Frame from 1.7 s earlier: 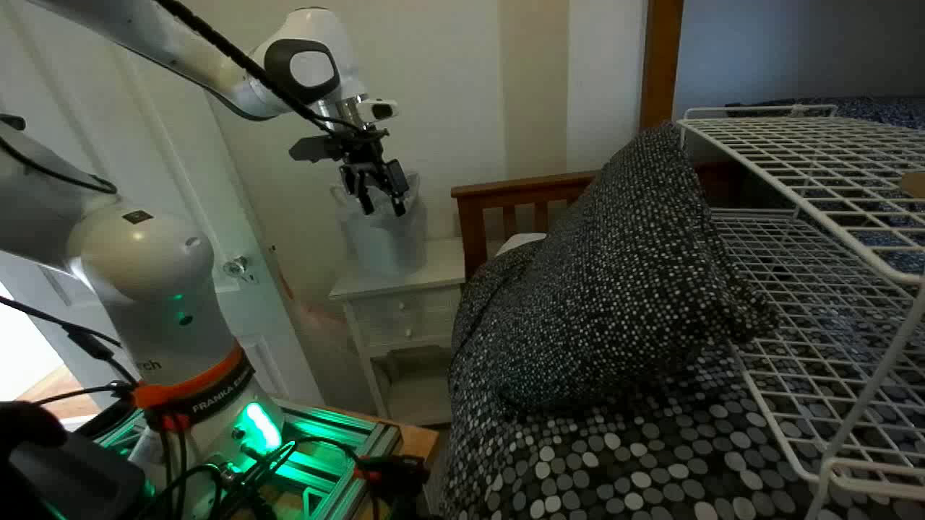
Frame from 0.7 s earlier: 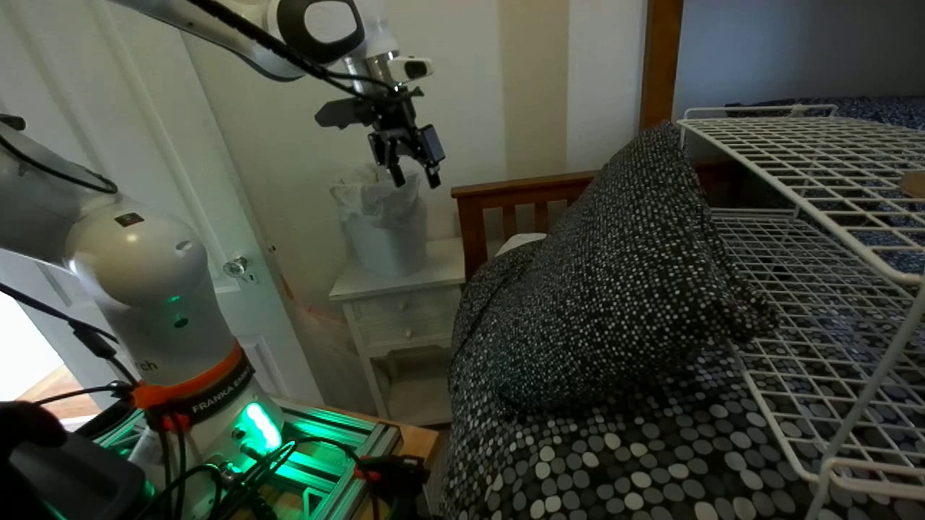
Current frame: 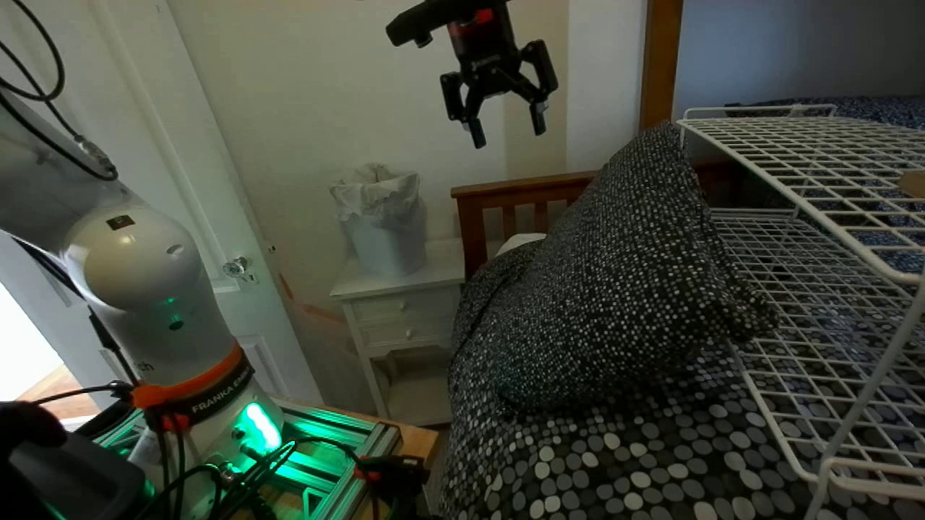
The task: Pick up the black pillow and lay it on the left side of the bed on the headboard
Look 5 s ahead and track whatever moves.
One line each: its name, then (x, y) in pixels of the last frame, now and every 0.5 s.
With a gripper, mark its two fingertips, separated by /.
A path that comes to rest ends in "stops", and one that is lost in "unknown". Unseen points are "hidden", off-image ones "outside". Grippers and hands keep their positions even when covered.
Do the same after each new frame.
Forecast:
black dotted pillow: (624, 285) (624, 285) (624, 285) (624, 285) (624, 285) (623, 287) (622, 288) (592, 268) (528, 224) (489, 178) (500, 127)
gripper: (539, 134)/(484, 147) (597, 125)/(536, 148) (599, 125)/(539, 144) (635, 154)/(572, 161) (679, 186)/(615, 190) (691, 197)/(628, 200) (675, 210)/(631, 212) (631, 205)/(621, 205) (543, 162)/(539, 161) (482, 82)/(478, 81) (508, 42)/(506, 41)

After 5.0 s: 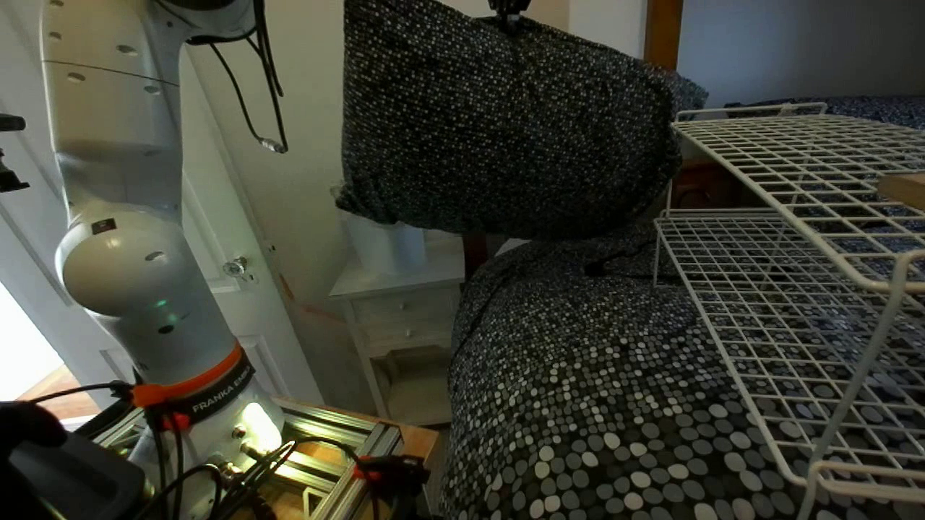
black dotted pillow: (500, 127) (579, 105) (598, 117) (594, 144) (587, 173) (584, 198) (583, 222) (582, 231) stops
gripper: (508, 42)/(506, 41) (570, 18)/(567, 18) (598, 29)/(595, 29) (599, 46)/(597, 46) (618, 44)/(616, 43) outside (656, 21)/(641, 21) (613, 59)/(593, 62) (610, 66)/(589, 70) (584, 133)/(562, 138) (562, 177)/(548, 184)

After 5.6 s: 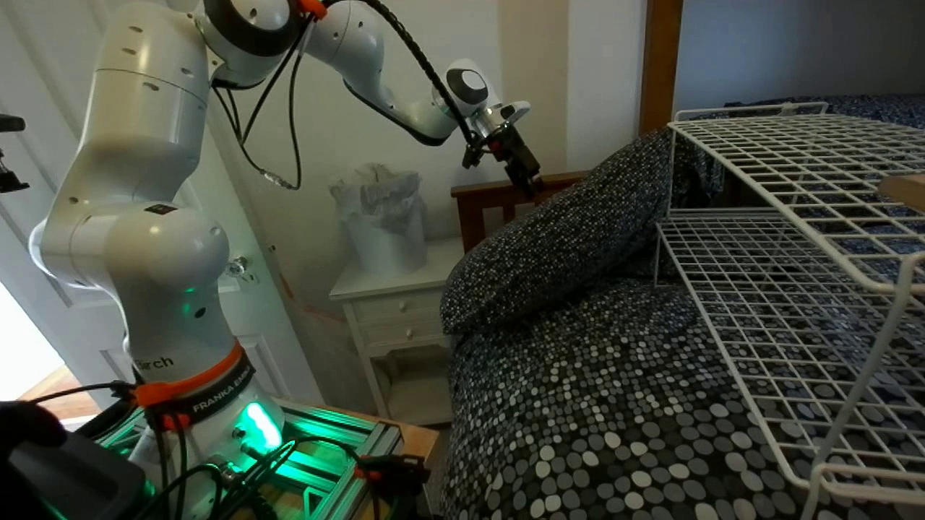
black dotted pillow: (582, 231) (582, 231) (582, 231) (582, 231) (582, 234) (582, 230) (582, 221) (582, 198) (593, 169) (616, 164) (628, 182)
gripper: (543, 191)/(533, 199) (541, 193)/(534, 200) (534, 208)/(533, 217) (547, 219)/(546, 227) (553, 227)/(554, 231) (553, 219)/(553, 219) (551, 183)/(551, 183) (557, 127)/(557, 127) (582, 102)/(581, 101) (611, 86)/(610, 86) (608, 126)/(607, 125)

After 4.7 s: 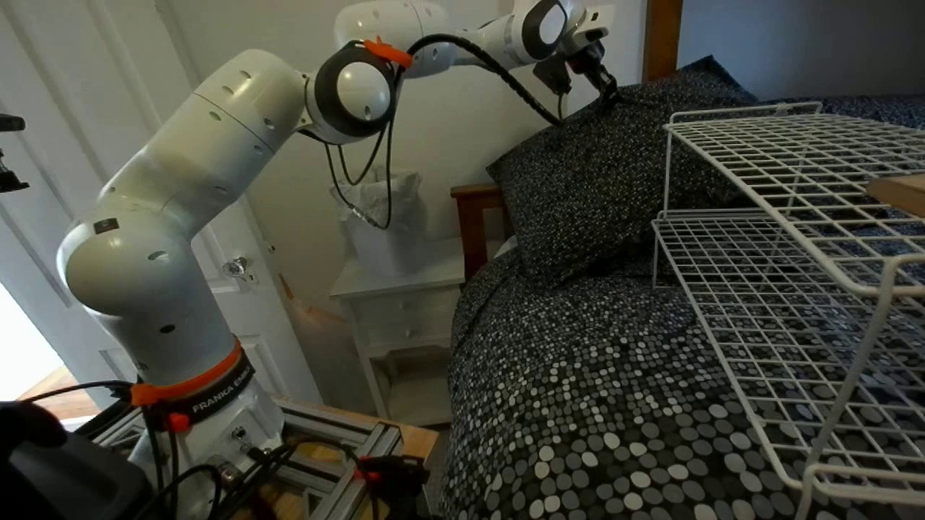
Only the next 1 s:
black dotted pillow: (627, 172) (629, 190) (630, 207)
gripper: (615, 104)/(614, 103) (605, 137)/(600, 132) (599, 140)/(588, 137)

